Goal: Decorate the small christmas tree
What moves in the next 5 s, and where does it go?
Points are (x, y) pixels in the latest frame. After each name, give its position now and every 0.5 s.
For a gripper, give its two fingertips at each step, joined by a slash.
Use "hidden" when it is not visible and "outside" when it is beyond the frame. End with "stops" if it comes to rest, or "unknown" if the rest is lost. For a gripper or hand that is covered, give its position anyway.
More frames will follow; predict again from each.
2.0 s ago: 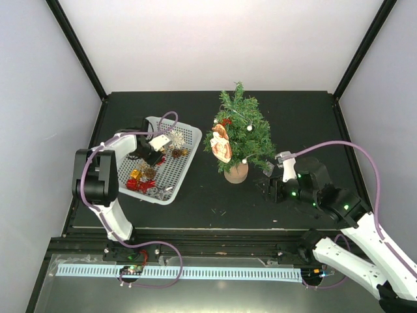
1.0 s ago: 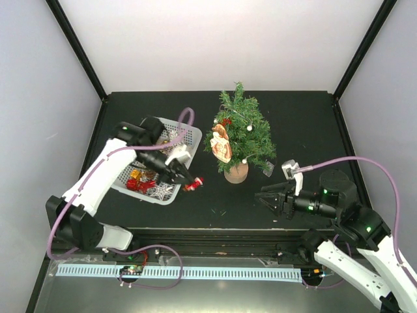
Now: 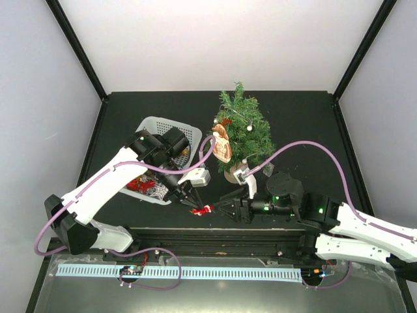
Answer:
small red Santa ornament: (202, 210) (199, 211) (200, 211) (202, 211) (213, 206) (257, 184) (284, 165) (277, 148) (283, 131) (267, 136) (267, 140)
left gripper: (199, 209)/(203, 207) (197, 209)/(202, 208) (197, 210)/(202, 208) (198, 210)/(202, 208) (198, 206)/(203, 201) (195, 184)/(199, 179) (196, 162)/(198, 157) (192, 145)/(193, 140) (183, 135)/(184, 130) stops
right gripper: (215, 207)/(220, 199) (208, 209)/(210, 205) (207, 209)/(209, 206) (208, 209)/(209, 206) (220, 205)/(221, 201) (265, 187)/(267, 183) (293, 169)/(295, 166) (284, 151)/(286, 148) (291, 133)/(292, 130) (275, 138)/(276, 135) (274, 143)/(276, 140)

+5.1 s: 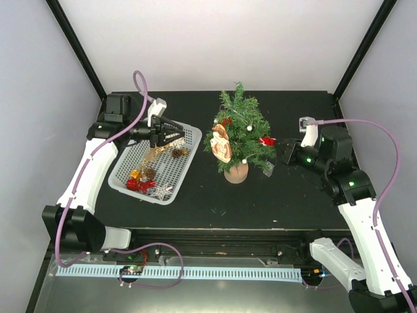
small red Santa ornament: (267, 141) (271, 143) (275, 144) (277, 142) (278, 140) (279, 137) (277, 137) (274, 138) (273, 136) (271, 137) (270, 140)
right gripper: (274, 143)/(276, 140) (279, 145)/(280, 141) (283, 146)/(284, 143) (285, 145)/(286, 142) (286, 142)/(287, 139) (286, 140)/(288, 137) (285, 140)/(286, 136) (282, 141)/(283, 138) (281, 139)/(282, 135) (279, 140)/(280, 137) (278, 143)/(279, 140)

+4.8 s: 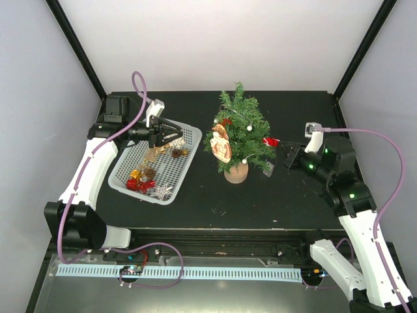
small red Santa ornament: (270, 142) (269, 137) (268, 132) (267, 128) (266, 132) (266, 135) (267, 135) (267, 137) (265, 138) stops
left gripper: (182, 135)/(181, 128) (182, 135)/(181, 128) (182, 135)/(181, 128) (182, 135)/(180, 128) (182, 135)/(180, 128) (182, 135)/(180, 128) (182, 135)/(180, 128) (181, 135)/(180, 128) (181, 135)/(180, 128) (181, 135)/(179, 128) (170, 130)/(167, 124)
right gripper: (278, 145)/(280, 142) (277, 140)/(278, 137) (275, 135)/(276, 132) (274, 131)/(275, 127) (270, 131)/(271, 127) (270, 131)/(272, 126) (274, 131)/(275, 127) (269, 134)/(271, 130) (265, 136)/(266, 132) (271, 136)/(272, 132) (277, 139)/(279, 135)

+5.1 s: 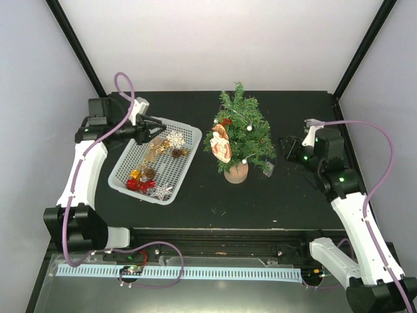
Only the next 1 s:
left gripper: (166, 128)/(162, 123) (160, 141)/(153, 130) (163, 178)/(153, 154)
right gripper: (278, 141)/(280, 137) (278, 157)/(298, 154) (285, 190)/(303, 179)

